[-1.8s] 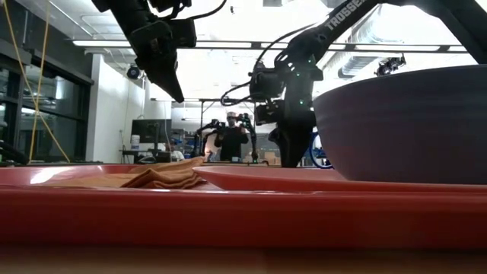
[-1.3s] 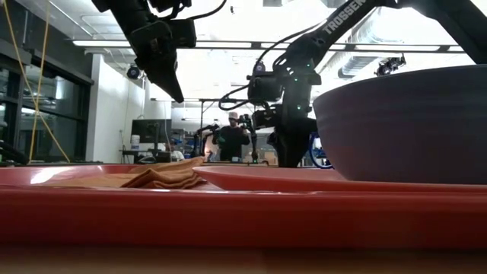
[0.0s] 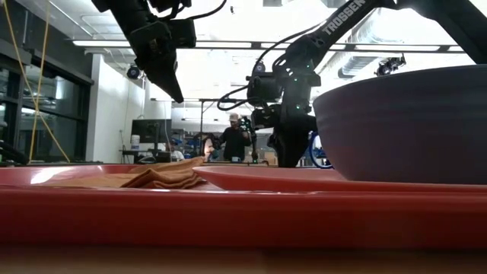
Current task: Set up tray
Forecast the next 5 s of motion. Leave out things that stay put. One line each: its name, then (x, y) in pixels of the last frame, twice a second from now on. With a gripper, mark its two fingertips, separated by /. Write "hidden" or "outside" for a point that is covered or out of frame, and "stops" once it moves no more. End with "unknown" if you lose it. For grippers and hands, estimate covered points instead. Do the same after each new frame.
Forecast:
black-handled knife: hidden hidden hidden hidden hidden (285, 158) (279, 123) (267, 88) (228, 53) (213, 65) (203, 90)
robot's left gripper: (183, 103)/(182, 102) (183, 103)/(182, 102) (183, 103)/(182, 102) (183, 103)/(182, 102) (183, 103)/(183, 102) (183, 103)/(182, 102) (182, 102)/(181, 102) (171, 82)/(171, 81) (161, 73)/(160, 72) (152, 64)/(151, 63) (150, 59)/(149, 57)
robot's right gripper: (284, 185)/(280, 186) (283, 186)/(281, 186) (284, 186)/(282, 186) (282, 183)/(281, 183) (279, 176)/(278, 176) (268, 158)/(267, 158) (262, 121)/(260, 122) (253, 80)/(251, 81) (211, 29)/(209, 31) (186, 28)/(183, 30) (179, 76)/(179, 77)

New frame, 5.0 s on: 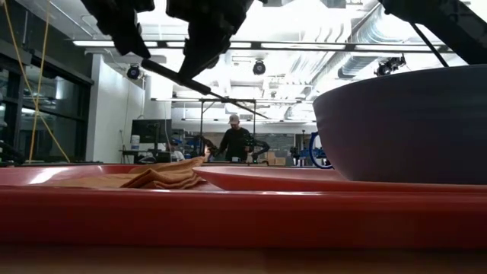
black-handled knife: (203, 90) (208, 93) (212, 96) (215, 97) (217, 98) (215, 93) (213, 86) stops
robot's left gripper: (150, 59)/(149, 57) (147, 63)/(147, 62) (148, 63)/(147, 61) (151, 72)/(151, 70) (162, 73)/(156, 62) (169, 80)/(161, 65) (186, 78)/(181, 63) (184, 76)/(179, 62) (178, 79)/(174, 70) (179, 78)/(177, 73) (178, 79)/(176, 75)
robot's right gripper: (179, 76)/(179, 77) (181, 80)/(181, 81) (187, 85)/(187, 86) (190, 86)/(190, 87) (193, 88)/(192, 89) (193, 88)/(193, 89) (193, 74)/(193, 75) (191, 72)/(191, 73) stops

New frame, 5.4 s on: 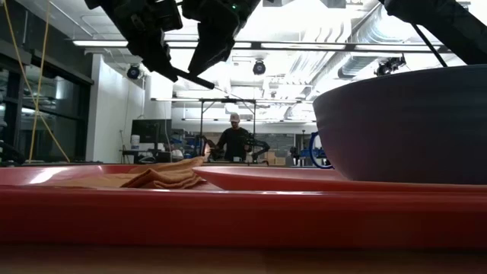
black-handled knife: (209, 85) (181, 109) (161, 81) (161, 81) (175, 95) (181, 68) (182, 78) (169, 120) (161, 158) (157, 176) (158, 174)
robot's left gripper: (176, 81)/(174, 77) (152, 98)/(151, 95) (140, 73)/(145, 72) (130, 79)/(137, 77) (158, 102)/(169, 97) (155, 50)/(167, 48) (151, 47)/(165, 44) (135, 103)/(148, 105) (117, 157)/(130, 163) (122, 147)/(159, 167) (140, 115)/(177, 130)
robot's right gripper: (190, 68)/(191, 72) (204, 49)/(208, 53) (247, 28)/(252, 33) (264, 9)/(270, 14) outside outside outside outside stops

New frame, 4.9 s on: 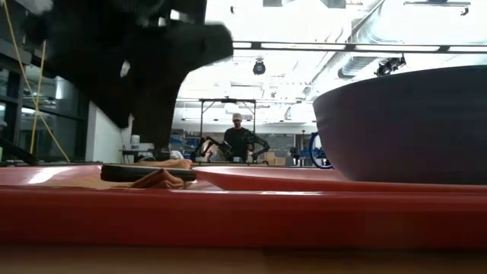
robot's left gripper: (125, 128)/(164, 147) (208, 37)/(235, 38) (210, 27)/(217, 33) (197, 30)/(197, 37) (175, 54)/(174, 56) (178, 50)/(173, 46) (188, 35)/(178, 27) (187, 39)/(178, 31) (184, 59)/(174, 51) stops
robot's right gripper: outside outside (335, 24)/(328, 33) (304, 64)/(305, 72) (323, 104)/(324, 108) (330, 146)/(327, 148) (305, 154)/(298, 153) (298, 163)/(289, 161) (305, 170)/(298, 169) (317, 173)/(311, 174) (329, 188)/(324, 188)

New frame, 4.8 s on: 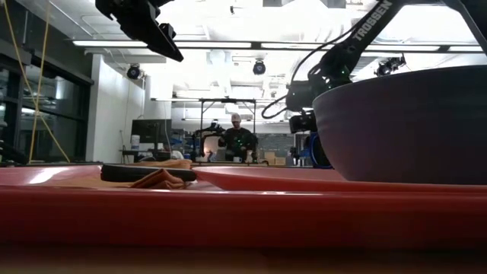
silver fork: hidden hidden hidden hidden (276, 124) (256, 91) (248, 81) (246, 81) (245, 80) (234, 83) (213, 87)
robot's left gripper: (183, 60)/(173, 52) (183, 60)/(173, 53) (183, 61)/(173, 53) (183, 61)/(173, 53) (183, 63)/(174, 56) (195, 60)/(188, 53) (210, 81)/(204, 74) (216, 75)/(212, 67) (214, 74)/(213, 73) (212, 76)/(211, 75) (205, 79)/(205, 78)
robot's right gripper: (328, 184)/(322, 184) (330, 193)/(327, 193) (327, 193)/(326, 193) (298, 169)/(298, 169) (274, 124)/(274, 124) (250, 84)/(250, 84) (247, 82)/(247, 82) (244, 80)/(244, 80) (242, 79)/(242, 79) (242, 79)/(242, 79) (239, 69)/(239, 69)

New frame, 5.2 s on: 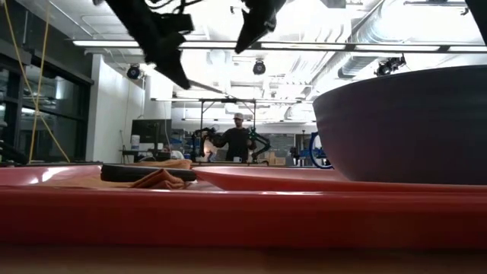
silver fork: (206, 88) (165, 84) (150, 89) (144, 98) (148, 84) (120, 88) (103, 121) (110, 153) (114, 165) (117, 177) (118, 180)
robot's left gripper: (188, 87)/(190, 87) (142, 75)/(145, 75) (127, 67)/(131, 66) (128, 100)/(133, 99) (119, 82)/(125, 82) (64, 60)/(68, 59) (53, 107)/(57, 108) (53, 153)/(58, 155) (90, 157)/(109, 157) (120, 127)/(143, 125) (162, 136)/(163, 136)
robot's right gripper: (237, 53)/(237, 53) (273, 55)/(273, 55) (278, 57)/(278, 57) (286, 58)/(286, 58) (294, 50)/(294, 50) stops

